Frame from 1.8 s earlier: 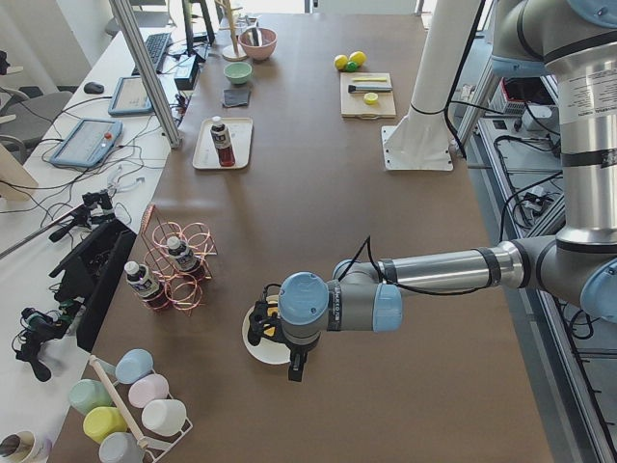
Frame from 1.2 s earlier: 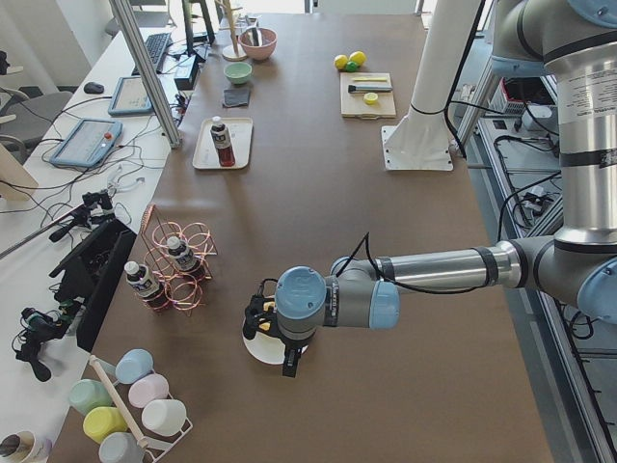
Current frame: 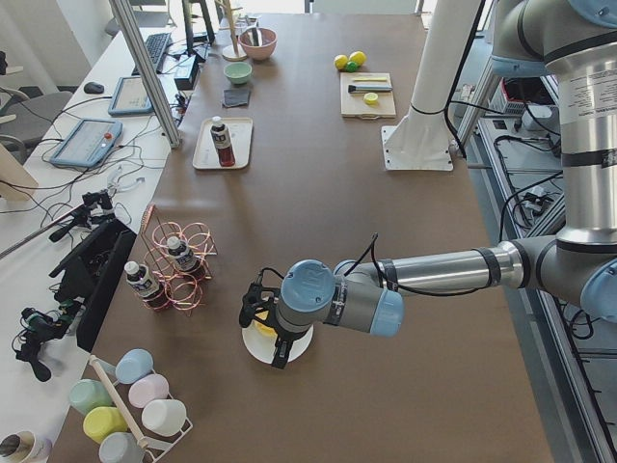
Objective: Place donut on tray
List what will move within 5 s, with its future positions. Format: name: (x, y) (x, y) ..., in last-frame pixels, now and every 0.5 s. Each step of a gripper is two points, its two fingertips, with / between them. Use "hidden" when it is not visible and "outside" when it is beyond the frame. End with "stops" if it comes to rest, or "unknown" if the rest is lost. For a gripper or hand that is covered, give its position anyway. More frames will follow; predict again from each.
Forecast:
yellow glazed donut: (272, 318) (272, 318) (272, 318) (272, 318) (272, 318) (272, 318) (272, 318) (271, 318) (271, 317) (264, 293) (257, 269)
round white plate: (278, 329) (278, 329) (278, 329) (278, 329) (278, 329) (278, 329) (277, 329) (276, 328) (275, 328) (269, 303) (263, 277)
robot's left gripper: (278, 357)/(288, 320) (277, 374)/(288, 338) (271, 375)/(282, 342) (269, 374)/(279, 344) (267, 372)/(274, 340) (269, 381)/(274, 349) (264, 379)/(269, 349) (266, 374)/(269, 355) (267, 365)/(268, 360) (268, 350)/(268, 348) (260, 317)/(260, 316)

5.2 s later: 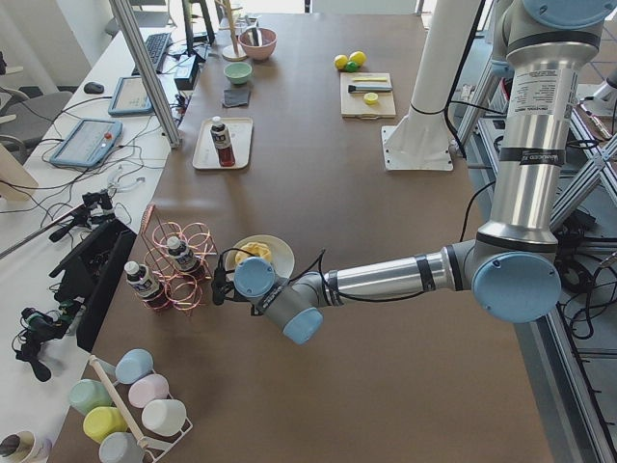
yellow glazed donut: (254, 257) (261, 214) (274, 177) (292, 143) (307, 112) (306, 103) (306, 95) stops
round white plate: (260, 264) (267, 220) (281, 180) (299, 145) (314, 112) (313, 103) (312, 95) stops
robot's left gripper: (258, 295)/(258, 294) (269, 246)/(269, 245) (286, 201)/(286, 200) (312, 147)/(312, 146) (324, 127)/(324, 126) (324, 113)/(324, 112) stops
robot's right gripper: (305, 13)/(306, 6) (297, 27)/(300, 22) (293, 50)/(297, 46) (294, 69)/(300, 66) (298, 73)/(304, 71) (308, 80)/(313, 77) (315, 83)/(319, 79) (317, 84)/(319, 82) stops

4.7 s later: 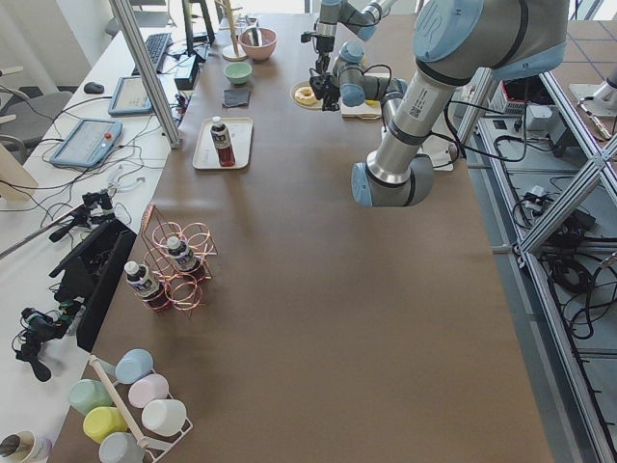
yellow glazed donut: (307, 95) (307, 95) (306, 95) (304, 95) (299, 96) (271, 103) (242, 109) (225, 118) (209, 126) stops
round white plate: (313, 95) (313, 95) (313, 95) (311, 95) (306, 96) (277, 103) (249, 110) (232, 119) (215, 127) (217, 129) (219, 131)
robot's left gripper: (324, 111)/(323, 111) (324, 111)/(324, 111) (324, 111)/(324, 110) (327, 117)/(324, 109) (331, 129)/(327, 109) (327, 147)/(324, 127) (325, 161)/(323, 140) (324, 161)/(322, 141) (322, 161)/(320, 140) stops
robot's right gripper: (318, 85)/(319, 84) (318, 86)/(319, 85) (318, 86)/(318, 86) (318, 86)/(318, 86) (317, 86)/(318, 86) (302, 87)/(302, 87) (268, 103)/(269, 103) (243, 113)/(244, 113) (234, 120)/(234, 120) (231, 121)/(240, 120) (236, 105)/(251, 103)

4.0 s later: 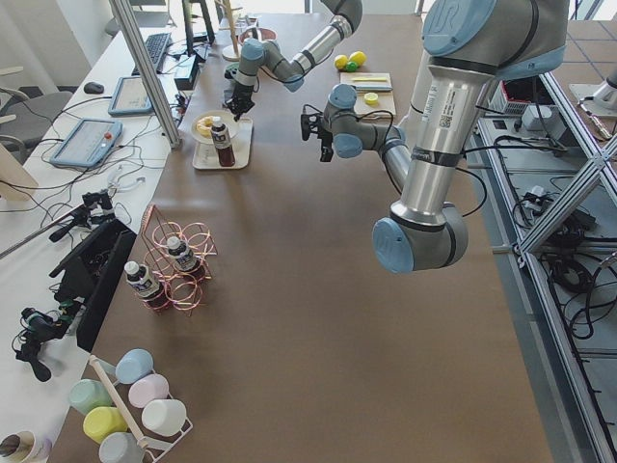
robot's left gripper: (322, 161)/(320, 140) (321, 161)/(319, 140) (319, 165)/(318, 144) (303, 203)/(306, 181) (277, 267)/(289, 243) (264, 323)/(277, 294) (269, 360)/(285, 327) (276, 376)/(289, 340) (274, 382)/(286, 344) (271, 377)/(283, 340) (275, 380)/(287, 342)
robot's right gripper: (234, 121)/(234, 121) (231, 121)/(240, 119) (236, 105)/(251, 102) (251, 82)/(262, 77) (268, 52)/(273, 45) (284, 21)/(285, 12) (297, 6)/outside (302, 8)/outside stops

